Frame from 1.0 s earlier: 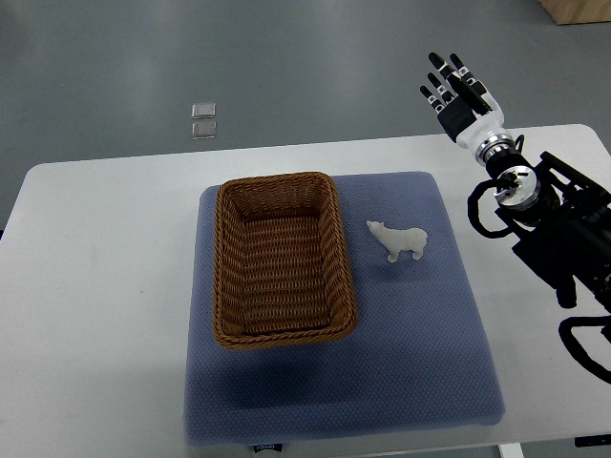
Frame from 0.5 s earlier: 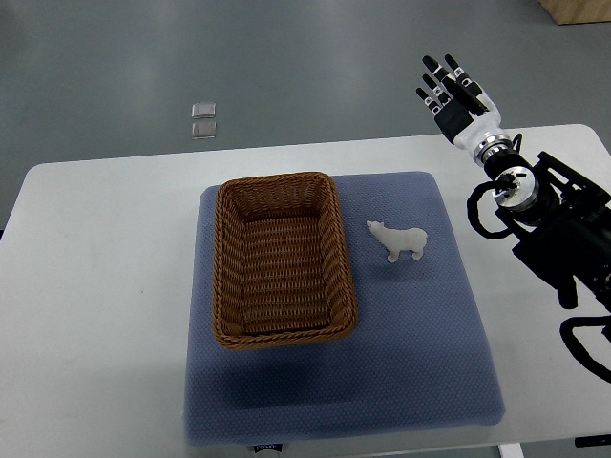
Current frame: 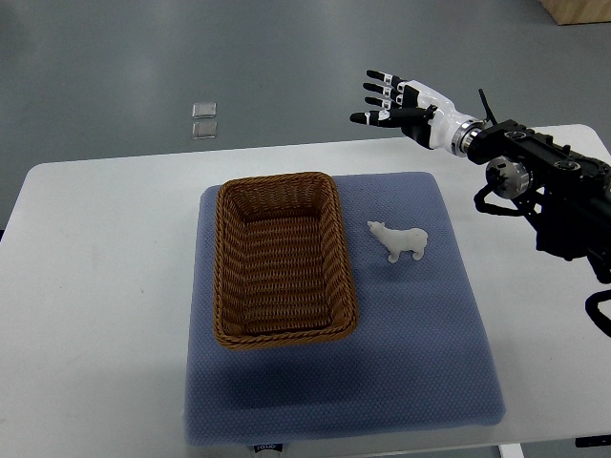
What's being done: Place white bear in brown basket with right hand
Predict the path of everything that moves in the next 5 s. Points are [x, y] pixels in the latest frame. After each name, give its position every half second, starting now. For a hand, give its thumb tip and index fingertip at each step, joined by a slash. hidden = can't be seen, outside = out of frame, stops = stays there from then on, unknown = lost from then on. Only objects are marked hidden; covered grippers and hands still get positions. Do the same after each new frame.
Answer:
white toy bear: [398, 240] [398, 240] [398, 240] [398, 240] [398, 240] [398, 240] [398, 240] [363, 223] [319, 201] [275, 207] [268, 232]
black and white robot hand: [351, 118]/[368, 73] [386, 171]/[369, 120] [406, 213]/[371, 159] [404, 237]/[373, 186] [402, 247]/[377, 202] [399, 248]/[381, 212] [397, 249]/[385, 222] [362, 232]/[350, 207] [318, 211]/[306, 185] [274, 217]/[262, 190] [266, 242]/[255, 216]

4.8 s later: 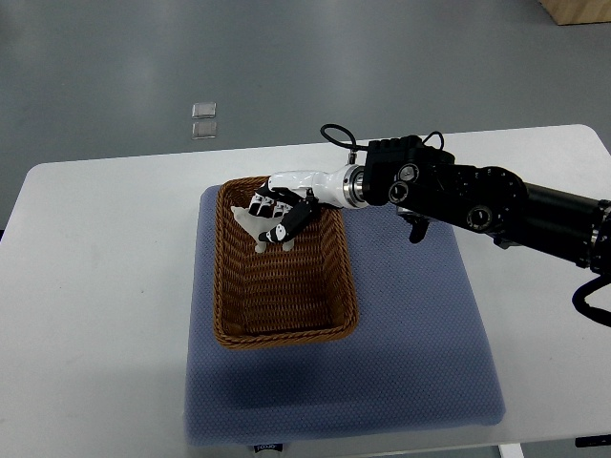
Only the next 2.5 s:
white toy bear: [264, 228] [273, 238] [270, 245] stops
black and white robot hand: [263, 238]/[251, 212] [270, 248]/[261, 222] [274, 261]/[257, 217] [293, 201]/[271, 151] [340, 129]/[335, 83] [406, 105]/[402, 67]

